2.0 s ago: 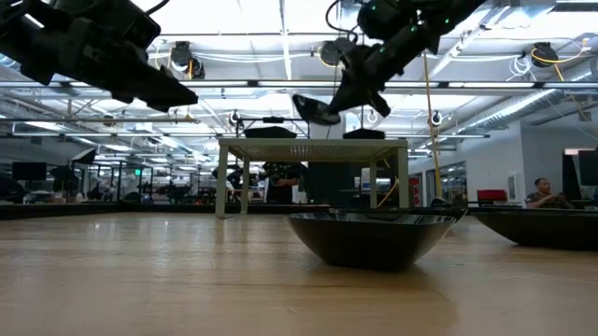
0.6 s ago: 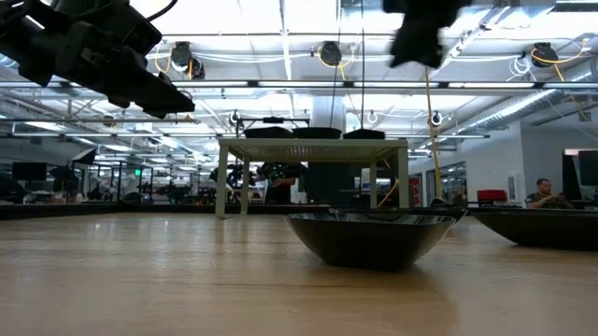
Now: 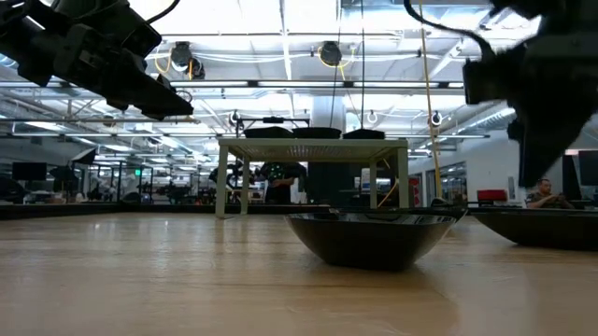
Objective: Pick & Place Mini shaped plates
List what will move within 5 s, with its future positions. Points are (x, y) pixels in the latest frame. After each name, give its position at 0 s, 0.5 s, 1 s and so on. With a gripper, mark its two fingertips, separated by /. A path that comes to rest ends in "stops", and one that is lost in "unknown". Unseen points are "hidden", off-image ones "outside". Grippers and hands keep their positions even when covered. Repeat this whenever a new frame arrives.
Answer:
small black plate: (549, 229) (549, 229) (493, 171) (437, 113) (373, 63) (315, 55) (315, 76) (320, 108) (318, 122) (317, 130) (317, 132)
robot's right gripper: (526, 178)/(524, 185) (535, 210)/(534, 219) (542, 218)/(541, 219) (493, 161)/(493, 161) (367, 58)/(367, 58) (327, 57)/(327, 57) (320, 52)/(320, 52) (316, 99)/(316, 99) (315, 99)/(315, 99) (311, 82)/(312, 84) (398, 113)/(405, 118)

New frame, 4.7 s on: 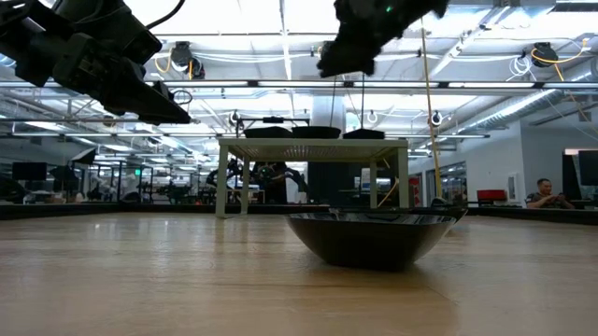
small black plate: (425, 220) (425, 220) (425, 220) (426, 220) (420, 198) (403, 155) (318, 49) (316, 73) (315, 99) (316, 123) (317, 126)
robot's right gripper: (317, 68)/(320, 75) (431, 145)/(439, 148) (457, 199)/(467, 202) (448, 212)/(458, 216) (446, 220)/(449, 221) (410, 157)/(410, 157) (331, 62)/(331, 62) (336, 82)/(336, 82) (332, 106)/(332, 106) (331, 109)/(333, 110) (321, 91)/(327, 95)

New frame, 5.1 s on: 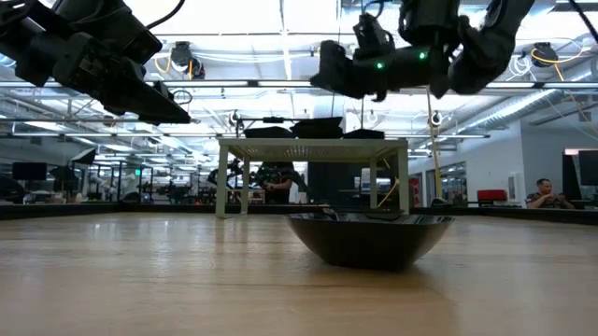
robot's right gripper: (312, 82)/(319, 85) (319, 79)/(323, 79) (337, 112)/(337, 110) (337, 120)/(336, 118) (328, 109)/(328, 108) (332, 122)/(337, 122) (332, 123)/(335, 123) (333, 123)/(334, 124) (331, 128)/(334, 129) (325, 126)/(327, 126) (319, 118)/(320, 118)

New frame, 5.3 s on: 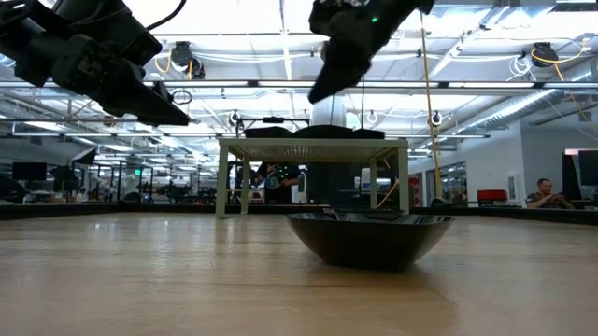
small black plate: (363, 221) (363, 221) (363, 221) (367, 221) (341, 221) (339, 221) (339, 221) (336, 210) (330, 161) (323, 112) (321, 119)
robot's right gripper: (310, 98)/(311, 101) (376, 153)/(369, 153) (389, 206)/(380, 200) (383, 225)/(375, 219) (326, 173)/(326, 173) (352, 185)/(348, 182) (363, 225)/(354, 217) (350, 215)/(350, 215) (290, 97)/(290, 97) (318, 105)/(318, 105) (316, 107)/(317, 107)

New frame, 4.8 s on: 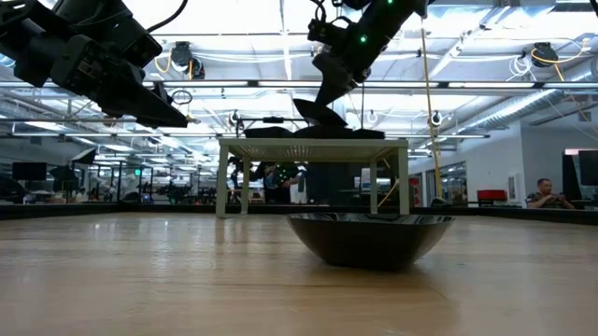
small black plate: (320, 114) (322, 127) stops
small black plate: (370, 240) (370, 240) (370, 240) (370, 240) (370, 240) (401, 223) (360, 213) (351, 218) (353, 225) (350, 224) (347, 223)
robot's right gripper: (317, 107)/(317, 107) (315, 108)/(318, 107) (299, 82)/(303, 92) (358, 152)/(362, 182) (372, 204)/(376, 220) (399, 229)/(398, 231) (361, 217)/(361, 217) (337, 203)/(333, 201) (329, 175)/(328, 177) (359, 204)/(359, 205) (352, 207)/(353, 208)

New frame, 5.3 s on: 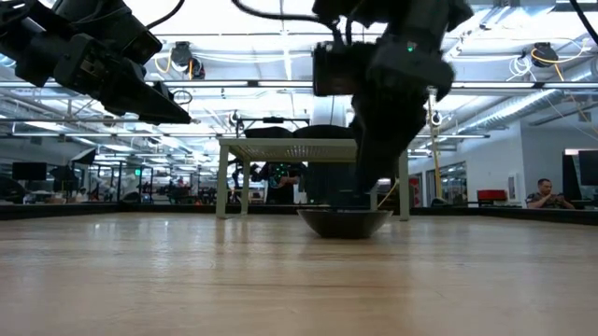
small black plate: (345, 223) (345, 223) (344, 223) (345, 222) (347, 221) (344, 177) (338, 106) (335, 88) (332, 104) (330, 120) (329, 130)
robot's left gripper: (193, 119)/(181, 113) (192, 119)/(181, 113) (192, 119)/(181, 113) (192, 119)/(181, 113) (193, 119)/(181, 113) (193, 119)/(181, 113) (193, 119)/(181, 113) (193, 119)/(182, 113) (195, 123)/(189, 116) (196, 123)/(189, 117) (180, 116)/(172, 108)
robot's right gripper: (362, 192)/(360, 195) (376, 197)/(389, 202) (379, 207)/(393, 212) (379, 226)/(393, 233) (359, 222)/(361, 223) (328, 172)/(328, 172) (335, 75)/(335, 75) (330, 82)/(330, 82) (325, 96)/(325, 96) (319, 96)/(318, 95) (349, 41)/(349, 44)

